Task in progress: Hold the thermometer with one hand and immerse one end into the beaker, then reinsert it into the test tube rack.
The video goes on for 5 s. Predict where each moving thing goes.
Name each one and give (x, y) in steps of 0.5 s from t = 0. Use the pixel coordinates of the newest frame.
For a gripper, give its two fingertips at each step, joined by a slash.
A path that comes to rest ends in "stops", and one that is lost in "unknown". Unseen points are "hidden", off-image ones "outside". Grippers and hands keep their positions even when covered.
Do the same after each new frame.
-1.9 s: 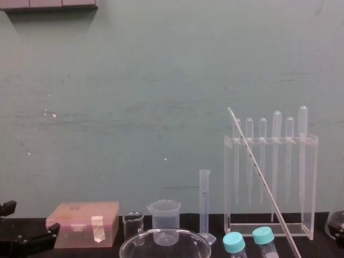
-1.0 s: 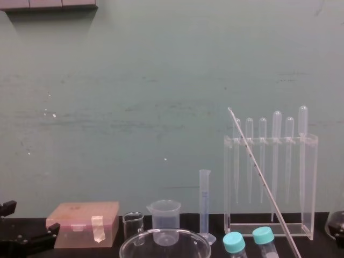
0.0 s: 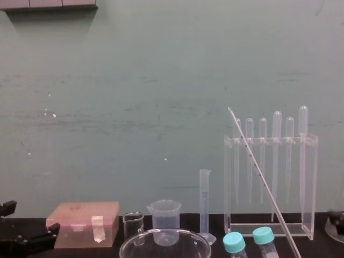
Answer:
glass thermometer with red bulb: (274, 205) (274, 205) (274, 205) (274, 205) (274, 205) (273, 205) (272, 205) (273, 176) (285, 83) (256, 24) (191, 21)
right gripper: (341, 228)/(332, 217) (293, 169)/(305, 168) (248, 128)/(276, 134) (221, 154)/(247, 151) (222, 152)/(246, 149) (229, 151)/(244, 149) (236, 150)/(241, 149) (238, 138)/(242, 137) outside outside outside

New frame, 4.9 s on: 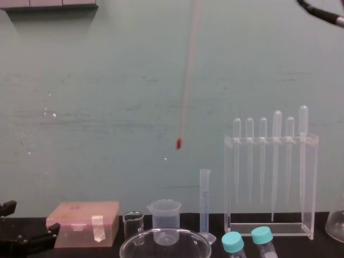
glass thermometer with red bulb: (195, 8) (175, 77) (156, 146) (158, 163) (159, 177) (160, 177) stops
right gripper: outside outside (140, 78)/(145, 80) (142, 97)/(146, 97) (144, 112)/(148, 111) (144, 113)/(148, 112) (145, 114)/(149, 113) stops

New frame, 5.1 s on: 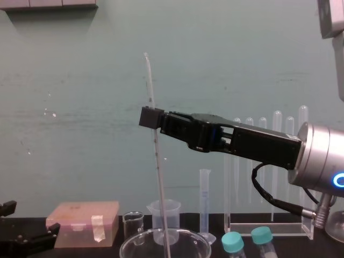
glass thermometer with red bulb: (160, 180) (160, 178) (162, 178) (162, 176) (162, 178) (162, 178) (163, 177) (165, 147) (196, 46) (272, 34) (297, 75)
right gripper: (144, 117)/(148, 116) (144, 115)/(148, 114) (146, 115)/(150, 114) (146, 113)/(150, 112) (146, 114)/(150, 113) (146, 114)/(150, 113) (147, 113)/(151, 112) (151, 80)/(155, 81) outside outside outside

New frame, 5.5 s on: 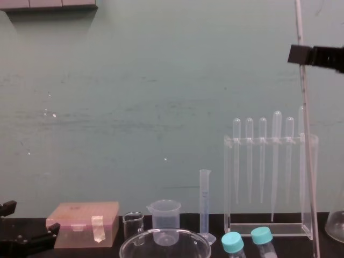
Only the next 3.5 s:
glass thermometer with red bulb: (307, 123) (298, 148) (294, 165) (292, 182) (290, 186) (287, 190) (275, 205) (275, 205)
right gripper: (292, 54)/(296, 56) (282, 77)/(286, 78) (276, 100)/(280, 100) (272, 122)/(276, 121) (269, 128)/(275, 127) (264, 129)/(277, 127) (268, 129)/(288, 127) (319, 131)/(328, 129)

